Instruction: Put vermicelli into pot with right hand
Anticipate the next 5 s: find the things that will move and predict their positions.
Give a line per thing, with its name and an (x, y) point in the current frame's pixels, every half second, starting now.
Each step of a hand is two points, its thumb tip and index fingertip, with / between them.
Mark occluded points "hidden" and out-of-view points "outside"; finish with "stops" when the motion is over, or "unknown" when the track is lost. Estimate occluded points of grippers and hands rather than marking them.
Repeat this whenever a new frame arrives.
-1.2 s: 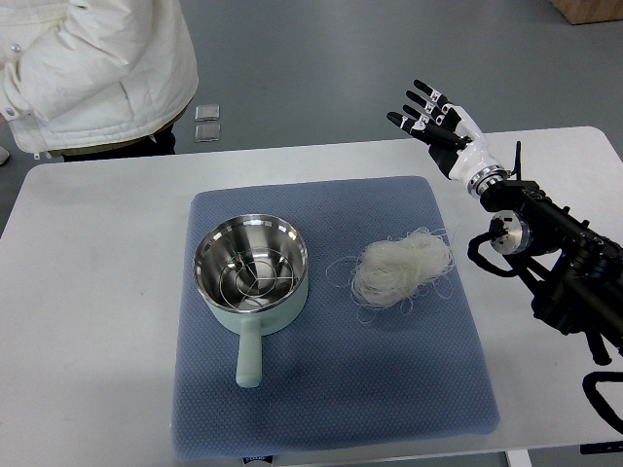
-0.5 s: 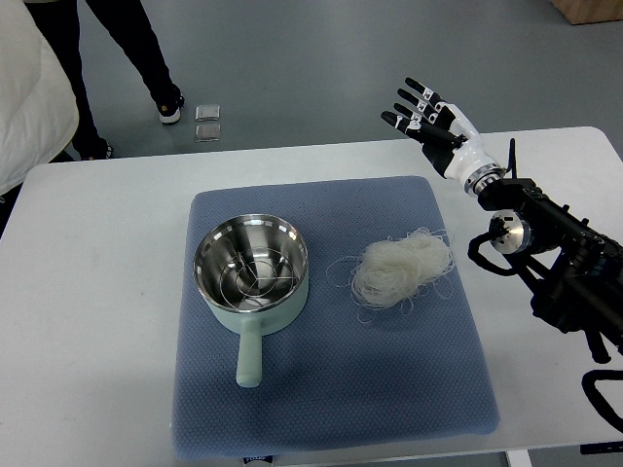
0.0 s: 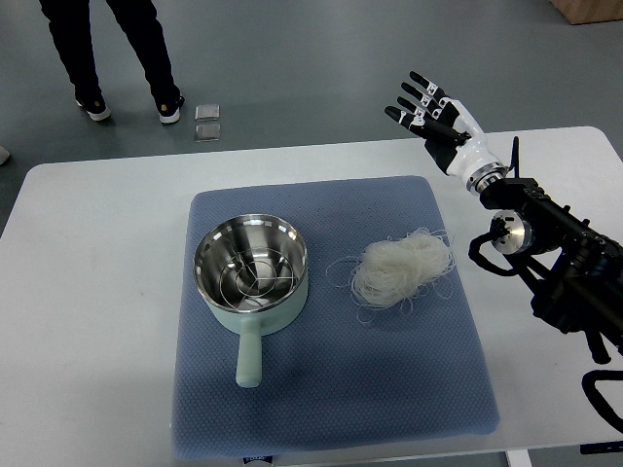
white vermicelli bundle: (400, 270) (400, 270) (400, 270) (400, 270) (400, 270) (398, 273) (395, 277) (393, 281) (363, 221) (328, 187) (297, 215)
right black-and-white robot hand: (386, 110)/(411, 74) (384, 115)/(410, 80) (386, 117)/(409, 75) (403, 180)/(389, 136) (421, 244)/(370, 197) (421, 264)/(368, 221) (416, 272)/(370, 235) (411, 280)/(372, 250) (382, 219)/(345, 187) (348, 180)/(308, 145) (316, 199)/(269, 163)
human hand on the left: outside outside outside outside outside outside outside (47, 7)/(56, 14) (97, 10)/(103, 19) (136, 14)/(141, 24) (139, 17)/(144, 27)

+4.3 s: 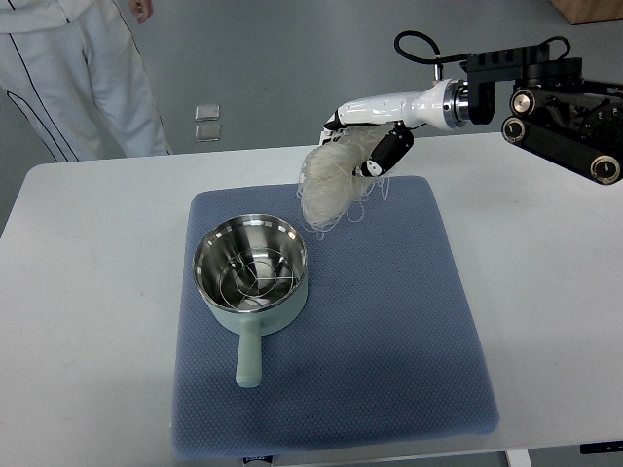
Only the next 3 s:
white vermicelli bundle: (341, 175) (310, 204) (278, 232) (247, 261) stops
right black-and-white robot hand: (361, 172)/(324, 137) (329, 191)/(285, 156) (296, 211)/(246, 174) (264, 229)/(207, 192) (303, 117)/(292, 53) (377, 79)/(402, 44) (403, 101)/(433, 75)
human hand on the left: (134, 13)/(139, 22) (138, 16)/(143, 26) (141, 19)/(146, 29) (144, 22)/(150, 32) (142, 25)/(149, 36) (140, 24)/(147, 34) (136, 26)/(142, 36)

